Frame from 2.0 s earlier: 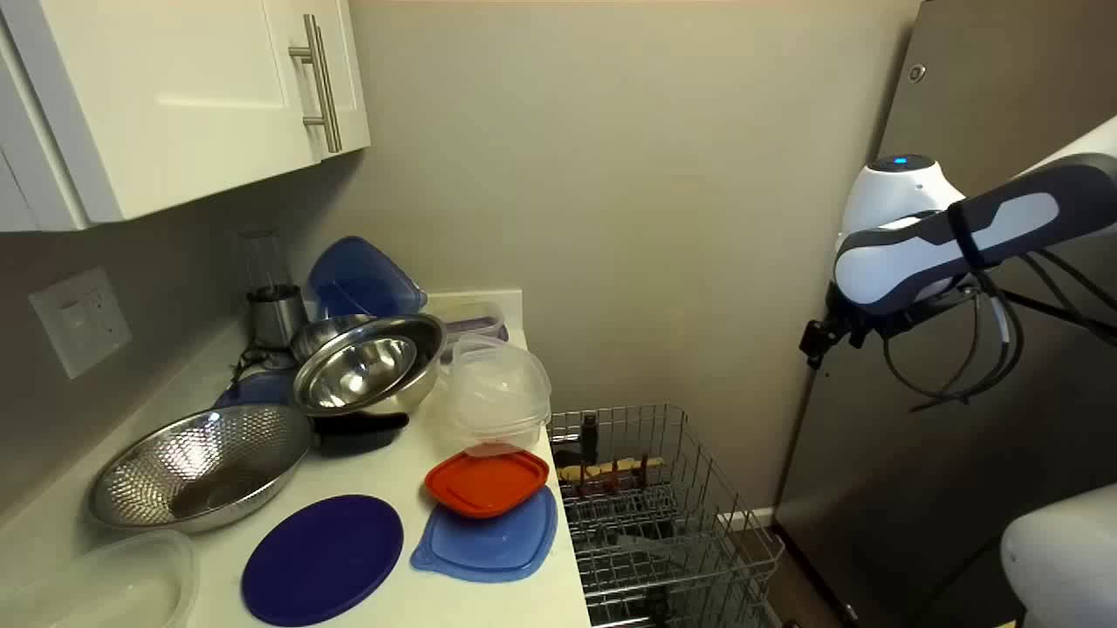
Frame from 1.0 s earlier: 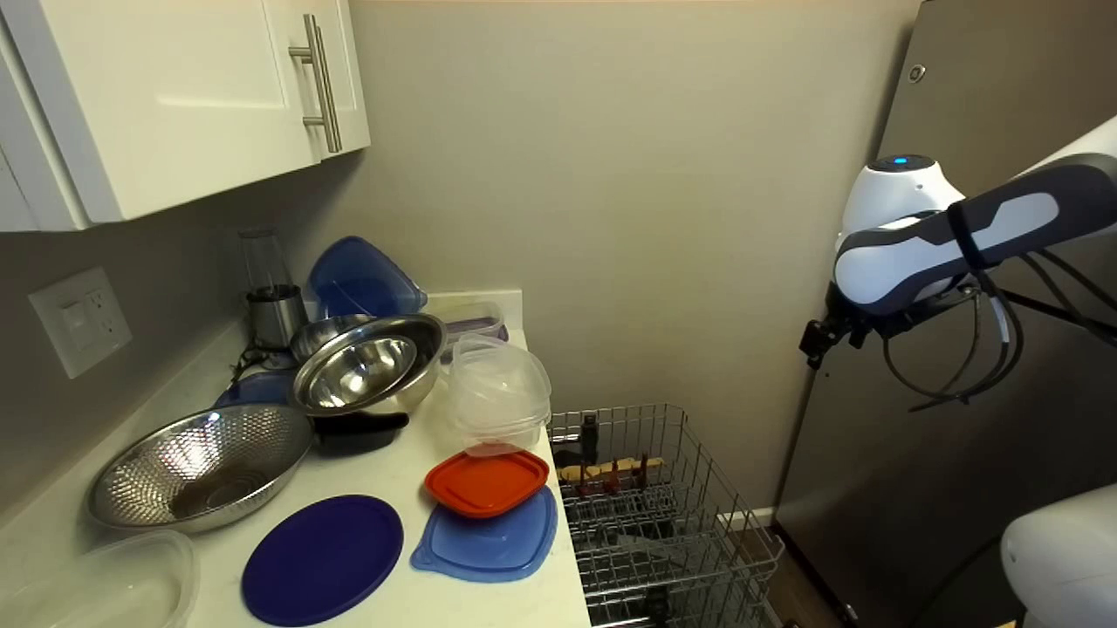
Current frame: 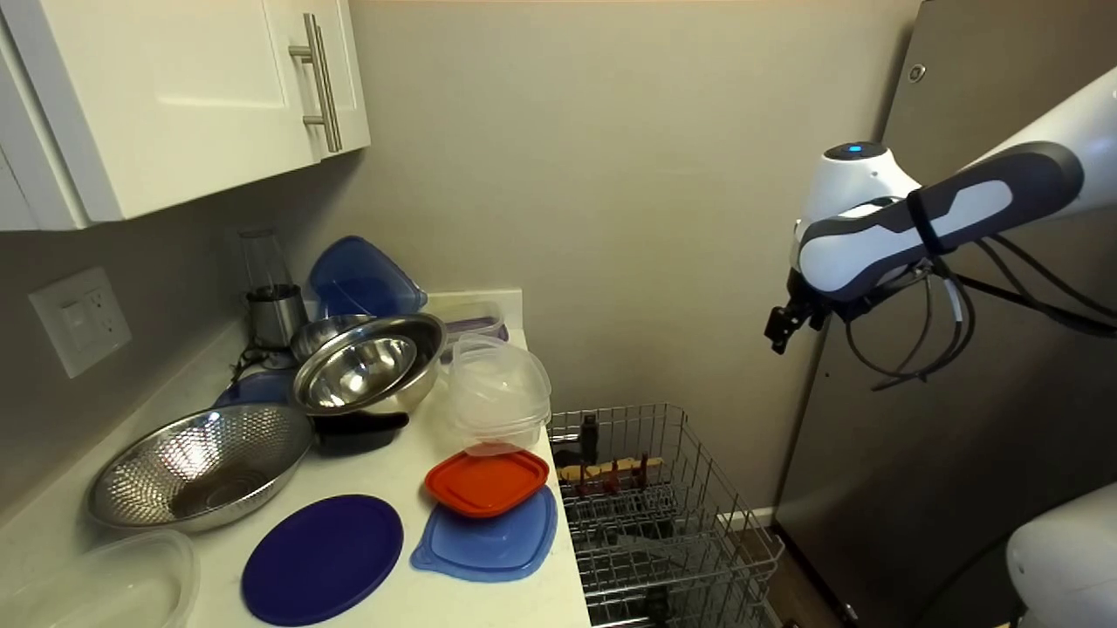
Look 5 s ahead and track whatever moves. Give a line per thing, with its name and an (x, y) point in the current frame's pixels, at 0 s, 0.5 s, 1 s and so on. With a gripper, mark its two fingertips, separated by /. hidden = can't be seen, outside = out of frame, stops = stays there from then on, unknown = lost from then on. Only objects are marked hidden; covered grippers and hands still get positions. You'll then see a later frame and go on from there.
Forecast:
gripper: (814, 329)/(779, 350) (774, 328)/(747, 351) (755, 333)/(733, 358) (683, 311)/(674, 341) (609, 309)/(608, 338) (549, 312)/(552, 341) (515, 317)/(523, 344) (512, 320)/(523, 342) (500, 313)/(513, 334) (483, 327)/(496, 348) (481, 336)/(488, 348)

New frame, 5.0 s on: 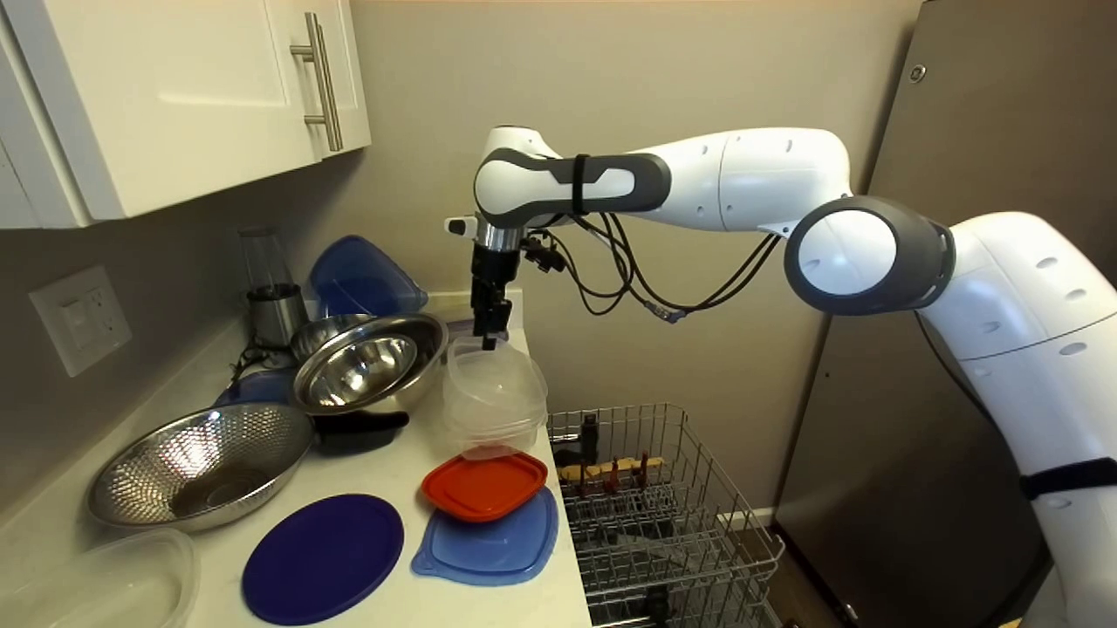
small clear plastic container: (494, 386) (494, 384) (495, 374) (497, 340) (496, 305) (519, 284) (550, 321) (557, 348) (565, 351) (572, 354) (623, 369)
gripper: (481, 336)/(488, 348) (475, 346)/(476, 347) (476, 343)/(477, 344) (487, 303)/(488, 304) (499, 269)/(499, 270) (534, 251)/(533, 252) (571, 298)/(570, 299) (568, 324)/(568, 324) (565, 329)/(564, 330) (588, 327)/(587, 328) (650, 335)/(649, 336)

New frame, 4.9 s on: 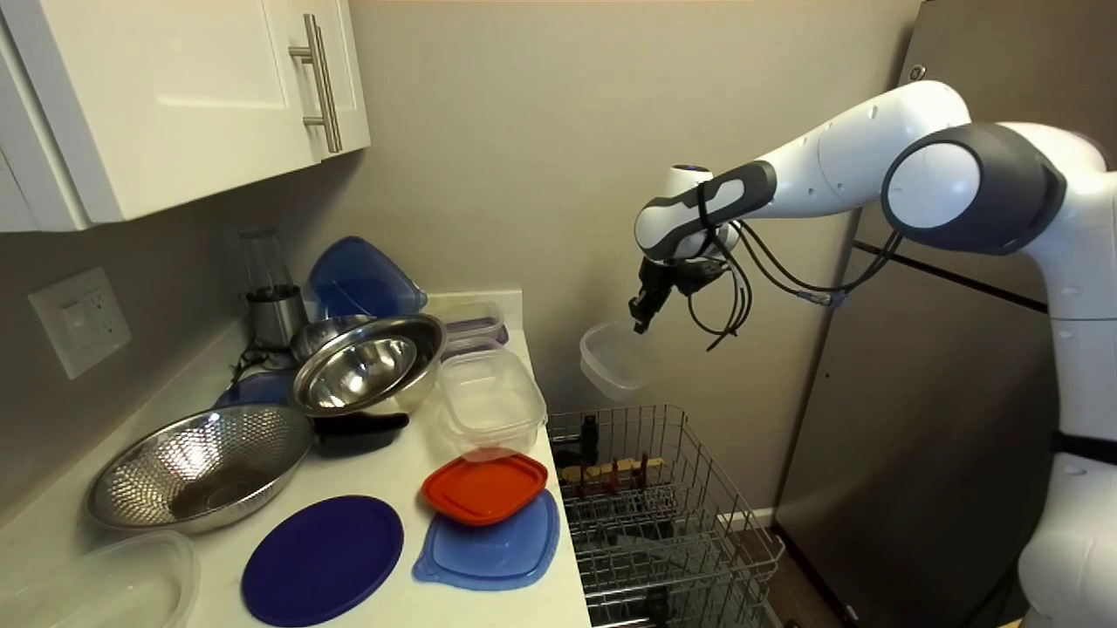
small clear plastic container: (620, 361) (631, 387) (637, 387) (646, 376) (657, 363) (658, 361) (643, 378) (614, 406) (589, 426) (619, 419) (644, 413)
gripper: (641, 330)/(640, 331) (647, 352)/(646, 352) (640, 349)/(639, 350) (638, 338)/(638, 340) (648, 322)/(648, 323) (651, 322)/(651, 323) (646, 329)/(646, 330) (606, 367)/(606, 369) (581, 383)/(581, 385) (608, 372)/(608, 373) (639, 371)/(639, 372)

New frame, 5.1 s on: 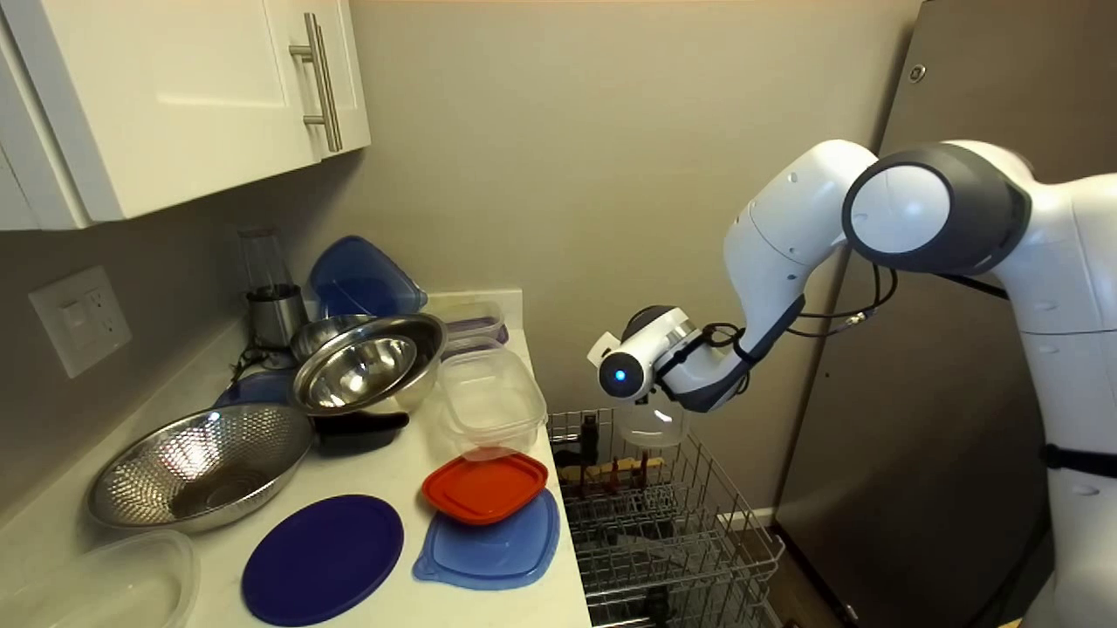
small clear plastic container: (649, 412) (647, 416) (648, 418) (654, 422) (657, 429) (654, 436) (653, 442) (651, 442) (651, 443) (653, 449) (654, 454)
gripper: (640, 370)/(641, 372) (631, 377)/(631, 379) (632, 376)/(632, 378) (651, 379)/(651, 381) (651, 391)/(651, 392) (633, 399)/(633, 400) (633, 418)/(633, 420) (636, 425)/(636, 426) (637, 417)/(637, 418) (641, 422)/(641, 424) (644, 427)/(644, 428)

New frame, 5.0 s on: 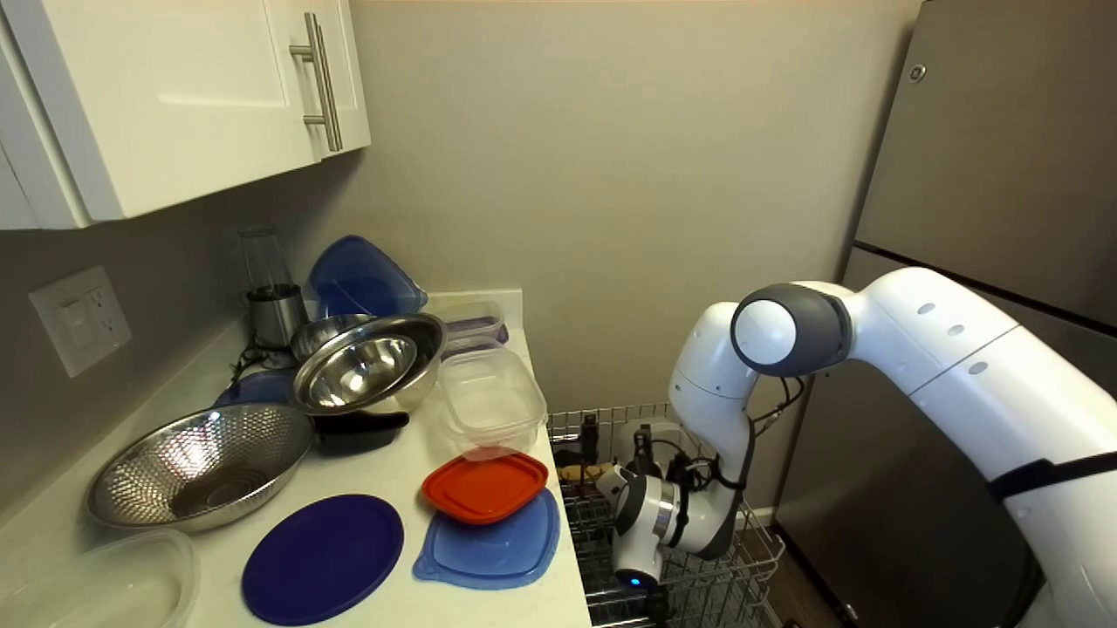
small clear plastic container: (654, 454) (654, 455) (624, 460) stops
gripper: (644, 427)/(644, 428) (644, 426)/(645, 428) (642, 420)/(643, 437) (640, 421)/(643, 450) (648, 406)/(649, 437) (658, 388)/(656, 422) (650, 381)/(644, 417) (657, 383)/(645, 416) (652, 394)/(637, 425) (641, 401)/(625, 430) (646, 420)/(630, 446)

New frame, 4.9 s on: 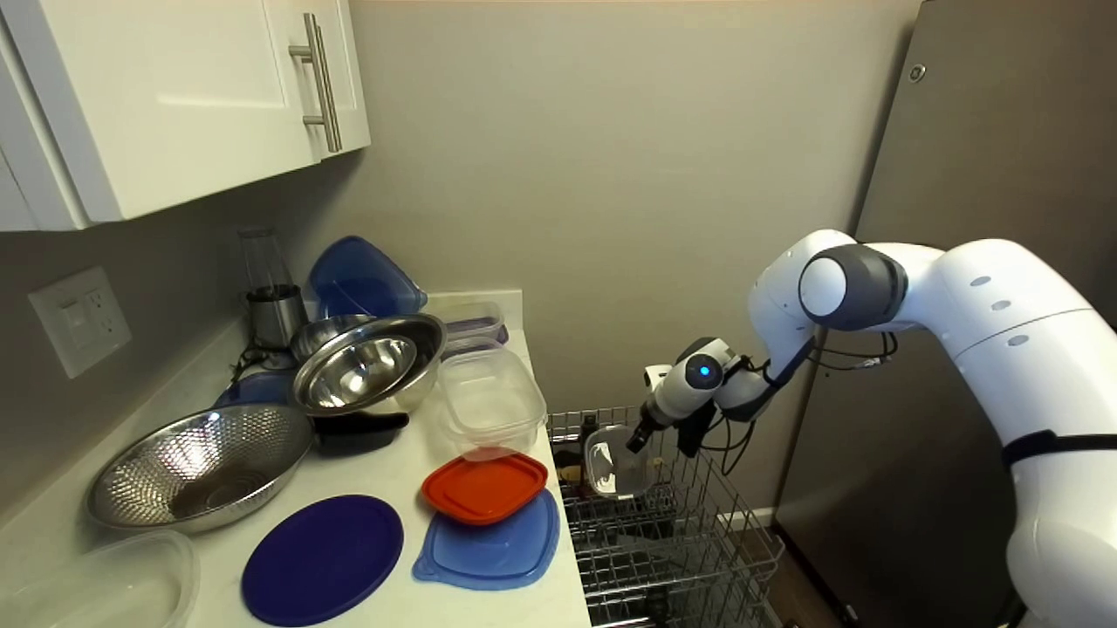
gripper: (646, 418)/(630, 445) (640, 419)/(625, 446) (635, 417)/(621, 445) (635, 417)/(622, 445) (635, 417)/(622, 445) (634, 417)/(621, 446) (621, 431)/(612, 461) (617, 434)/(610, 465) (613, 416)/(607, 447) (615, 417)/(608, 448) (604, 401)/(598, 431)

